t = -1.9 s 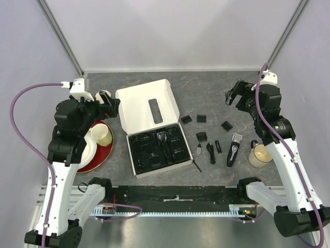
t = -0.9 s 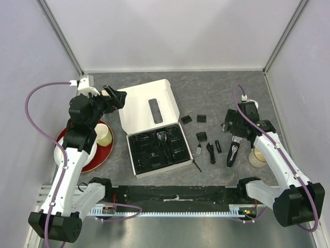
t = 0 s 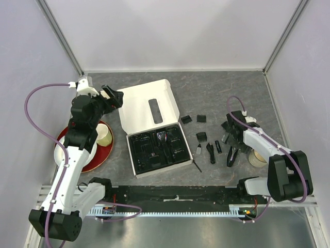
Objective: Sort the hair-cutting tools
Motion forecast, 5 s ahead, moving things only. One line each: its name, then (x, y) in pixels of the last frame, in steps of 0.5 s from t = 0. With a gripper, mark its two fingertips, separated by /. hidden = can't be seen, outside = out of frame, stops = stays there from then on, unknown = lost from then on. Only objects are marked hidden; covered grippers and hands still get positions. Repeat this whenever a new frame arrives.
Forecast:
black and silver hair clipper: (234, 150) (231, 149) (223, 140) (194, 131) (172, 134) (164, 137) (164, 141) (165, 146) stops
robot's left gripper: (107, 97)/(121, 92) (106, 100)/(120, 94) (105, 100)/(120, 94) (109, 100)/(123, 95) (115, 101)/(129, 98) stops
robot's right gripper: (227, 143)/(242, 151) (229, 146)/(236, 149) (223, 137)/(231, 141) (190, 125)/(198, 125) (163, 137)/(170, 134) (159, 139)/(166, 137) (161, 141)/(169, 139) (161, 143)/(169, 141) (159, 142)/(167, 140) (164, 145)/(168, 144) (165, 145)/(173, 143)

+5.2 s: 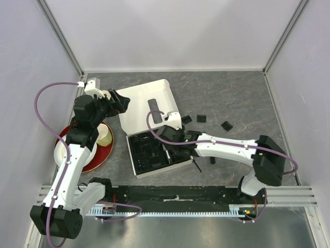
bundled black cable: (211, 153) (211, 153) (211, 153) (209, 153) (204, 148) (195, 137) (159, 122) hidden hidden hidden hidden
robot's right gripper: (167, 141)/(179, 139) (198, 143)/(212, 144) (206, 153)/(218, 154) (207, 152)/(213, 152) (210, 150)/(212, 151) (196, 135)/(198, 135) (165, 133)/(166, 132) (150, 142)/(151, 140) (141, 145)/(142, 143) (138, 143)/(139, 140) (141, 145)/(143, 139)

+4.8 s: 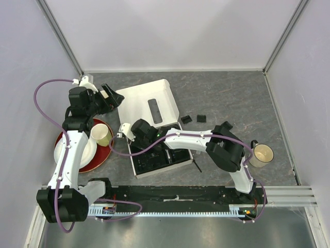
small clear oil bottle: (199, 149) (199, 149) (199, 149) (199, 149) (199, 149) hidden hidden (147, 163) (142, 166) (139, 166) (139, 166)
robot's left gripper: (110, 103)/(123, 97) (110, 103)/(123, 97) (115, 103)/(126, 97) (117, 107)/(129, 102) (119, 112)/(130, 108) (119, 112)/(130, 108) (119, 112)/(130, 108) (117, 112)/(129, 109) (116, 113)/(128, 109) stops
robot's right gripper: (140, 145)/(142, 139) (141, 137)/(146, 128) (188, 125)/(200, 124) (196, 142)/(207, 142) (196, 148)/(204, 148) (199, 149)/(201, 149) (179, 138)/(182, 137) (150, 160)/(152, 159) (141, 167)/(143, 166) (138, 166)/(142, 165) (138, 165)/(144, 163)

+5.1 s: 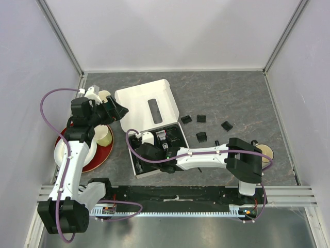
thin black cleaning brush: (196, 165) (196, 165) (196, 165) (196, 165) (196, 165) (196, 165) (196, 165) (196, 165) (196, 165) (197, 164) (199, 156)
robot's right gripper: (138, 165)/(144, 163) (140, 163)/(142, 162) (139, 162)/(140, 162) (138, 162)/(139, 162) (141, 150)/(150, 146) (191, 148)/(205, 143) (199, 161)/(207, 158) (195, 165)/(200, 162) (196, 165)/(199, 164) (198, 164)/(198, 164) (202, 157)/(202, 157)

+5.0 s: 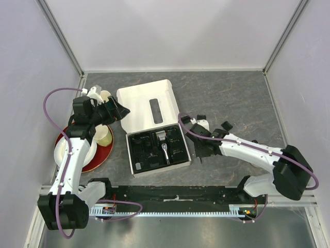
thin black cleaning brush: (200, 155) (180, 149) (152, 155) (144, 156) (143, 157) (143, 156) hidden hidden hidden hidden hidden
robot's right gripper: (200, 154)/(200, 154) (178, 142)/(178, 142) (148, 156)/(148, 156) (142, 159)/(142, 159) (144, 159)/(144, 159) (144, 159)/(144, 159) (144, 159)/(144, 159) (144, 159)/(145, 159) (144, 159)/(147, 158) (144, 158)/(144, 158) (143, 159)/(143, 159)

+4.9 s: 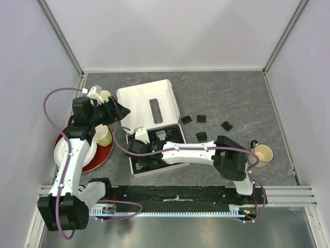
large black comb guard: (202, 137) (202, 137) hidden hidden hidden (202, 137) (200, 134) (197, 129) (165, 150) hidden hidden
robot's right gripper: (144, 159)/(144, 159) (143, 156)/(144, 156) (170, 131)/(181, 130) (204, 130)/(220, 132) (198, 136)/(212, 135) (197, 135)/(209, 134) (199, 134)/(207, 133) (192, 125)/(201, 125) (161, 145)/(170, 143) (146, 155)/(156, 153) (149, 154)/(158, 152)

